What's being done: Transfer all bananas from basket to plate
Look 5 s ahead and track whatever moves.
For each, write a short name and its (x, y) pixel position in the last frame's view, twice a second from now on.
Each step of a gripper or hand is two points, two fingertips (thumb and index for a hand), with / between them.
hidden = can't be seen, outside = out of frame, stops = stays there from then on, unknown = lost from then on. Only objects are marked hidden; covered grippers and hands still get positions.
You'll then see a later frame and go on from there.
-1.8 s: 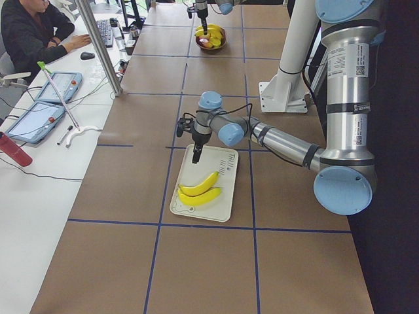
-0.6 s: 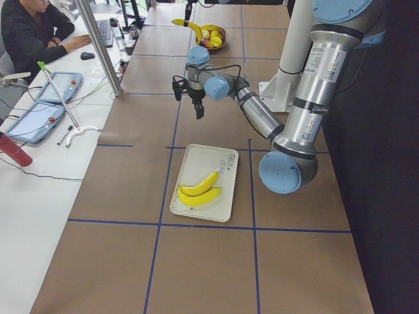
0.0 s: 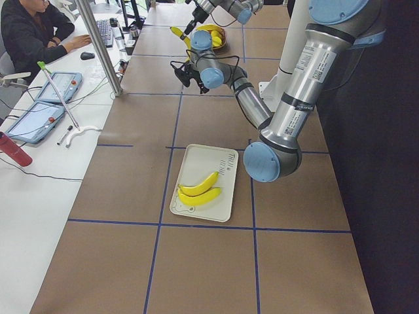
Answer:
yellow banana: (183, 39) (189, 43) (191, 46) (193, 49) (193, 49) (193, 49) (194, 63) (194, 85) (195, 107) (196, 129) (197, 151)
robot's left gripper: (201, 92)/(190, 79) (199, 78)/(185, 68) (203, 70)/(188, 61) (205, 68)/(191, 60) (204, 68)/(191, 60) (200, 67)/(193, 63) (198, 68)/(192, 64) (195, 84)/(190, 79) (194, 114)/(191, 108) (191, 150)/(191, 143) (184, 175)/(186, 168)
robot's right gripper: (182, 39)/(183, 38) (188, 44)/(189, 42) (192, 47)/(192, 45) (193, 47)/(193, 46) (193, 47)/(193, 46) (193, 46)/(194, 45) (196, 43)/(197, 42) (200, 38)/(200, 37) (193, 35)/(194, 34) stops

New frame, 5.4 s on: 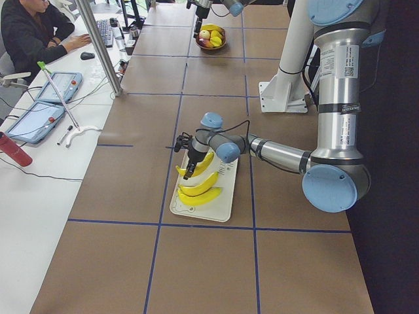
yellow banana: (198, 167) (199, 171) (200, 174) stops
yellow banana: (210, 27) (210, 27) (210, 27) (210, 27) (210, 27) (210, 27) (210, 27) (210, 27) (211, 27) (206, 24) (201, 20)
robot's left gripper: (186, 179)/(187, 173) (189, 182)/(191, 176) (189, 181)/(193, 169) (194, 165)/(199, 153) (195, 149)/(199, 138) (195, 147)/(199, 135) stops
robot's right gripper: (196, 37)/(196, 32) (196, 38)/(197, 32) (196, 36)/(196, 31) (200, 31)/(198, 24) (199, 27)/(199, 21) (199, 29)/(200, 23) (201, 29)/(202, 24) (201, 31)/(202, 25) (202, 32)/(203, 28) (200, 29)/(200, 26) (196, 21)/(197, 19)

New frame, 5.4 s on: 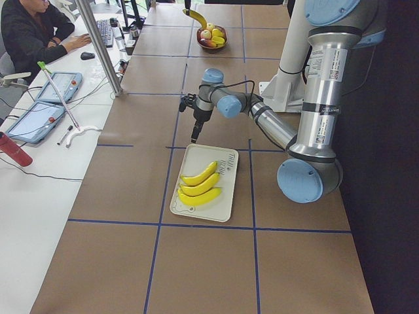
yellow banana: (197, 18) (183, 13) (180, 25) (178, 40) hidden hidden hidden hidden hidden hidden hidden
hand on the right: (85, 37)/(90, 35) (85, 37)/(90, 35) (85, 37)/(90, 35) (85, 37)/(90, 35) (83, 38)/(87, 37) (80, 38)/(84, 40) stops
robot's left gripper: (194, 142)/(198, 130) (195, 125)/(197, 112) (198, 103)/(193, 89) (197, 91)/(186, 78) (196, 80)/(183, 69) (196, 74)/(182, 64) (199, 73)/(186, 62) (202, 73)/(189, 63) (199, 72)/(192, 67) (198, 72)/(191, 67) (194, 81)/(188, 76)
robot's right gripper: (189, 15)/(190, 14) (175, 7)/(176, 7) (166, 19)/(167, 18) (171, 29)/(172, 29) (182, 39)/(182, 39) (190, 44)/(190, 44) (193, 46)/(193, 45) (194, 46)/(193, 45) (194, 46)/(194, 45) (199, 42)/(197, 42) (204, 36)/(201, 36)

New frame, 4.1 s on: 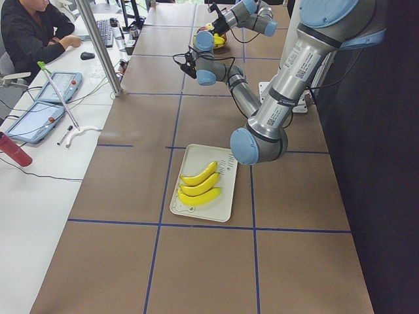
yellow banana: hidden hidden hidden (194, 104) (196, 125) (198, 146) (198, 155) (199, 161) hidden hidden hidden
robot's left gripper: (199, 72)/(192, 67) (197, 72)/(190, 67) (194, 85)/(188, 79) (194, 112)/(190, 105) (189, 140)/(187, 132) (191, 157)/(190, 149) (190, 167)/(189, 160) (192, 171)/(192, 158) (183, 180)/(187, 164) (176, 205)/(184, 186) (188, 222)/(194, 199)
robot's right gripper: (195, 46)/(194, 45) (199, 41)/(198, 41) (205, 35)/(202, 36) (199, 33)/(197, 32) (193, 28)/(192, 23) (193, 26)/(192, 20) (193, 26)/(192, 20) (193, 24)/(193, 18) (195, 20)/(193, 12) (198, 9)/(195, 3) (203, 1)/outside

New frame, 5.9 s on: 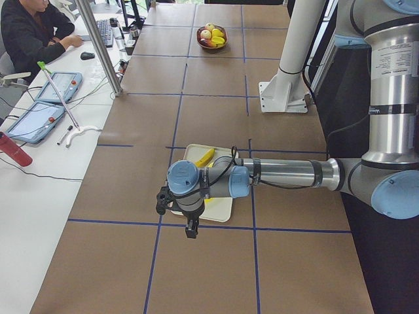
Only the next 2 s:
robot's left gripper: (195, 232)/(200, 208) (193, 231)/(197, 207) (188, 227)/(193, 204) stops

